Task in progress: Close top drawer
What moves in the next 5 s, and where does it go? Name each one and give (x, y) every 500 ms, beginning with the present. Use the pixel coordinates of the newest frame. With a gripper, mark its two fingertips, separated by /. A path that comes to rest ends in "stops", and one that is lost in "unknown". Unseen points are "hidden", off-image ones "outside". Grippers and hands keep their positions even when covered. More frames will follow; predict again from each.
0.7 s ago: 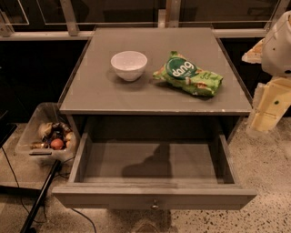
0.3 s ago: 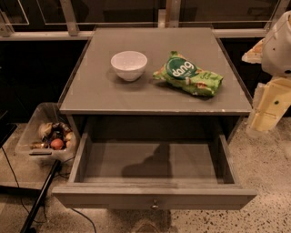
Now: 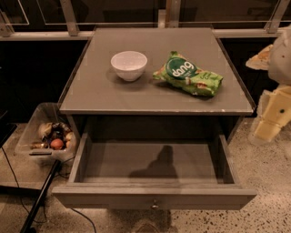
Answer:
robot gripper: (246, 64)/(256, 140) (248, 90)/(254, 159) (243, 115)/(247, 165) (234, 138)/(236, 166) (225, 161)/(225, 167) (216, 174)/(216, 180) (210, 185)/(210, 193) (208, 184)/(208, 191) (206, 186)/(205, 193) (201, 194)/(201, 200) (194, 204)/(193, 212)

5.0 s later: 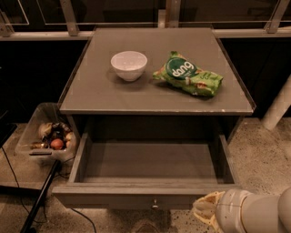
gray top drawer: (154, 166) (154, 166) (154, 166) (154, 166) (154, 165) (154, 160) (154, 147) (154, 144) (154, 141) (154, 138) (154, 132)
robot gripper: (194, 204)/(193, 212) (188, 206)/(188, 213) (186, 206)/(185, 213) (185, 205)/(184, 212) (186, 203)/(182, 218) (187, 192)/(179, 221) (191, 168)/(178, 212) (186, 163)/(176, 198) (181, 158)/(174, 183) (180, 151)/(173, 177) (186, 139)/(175, 188)

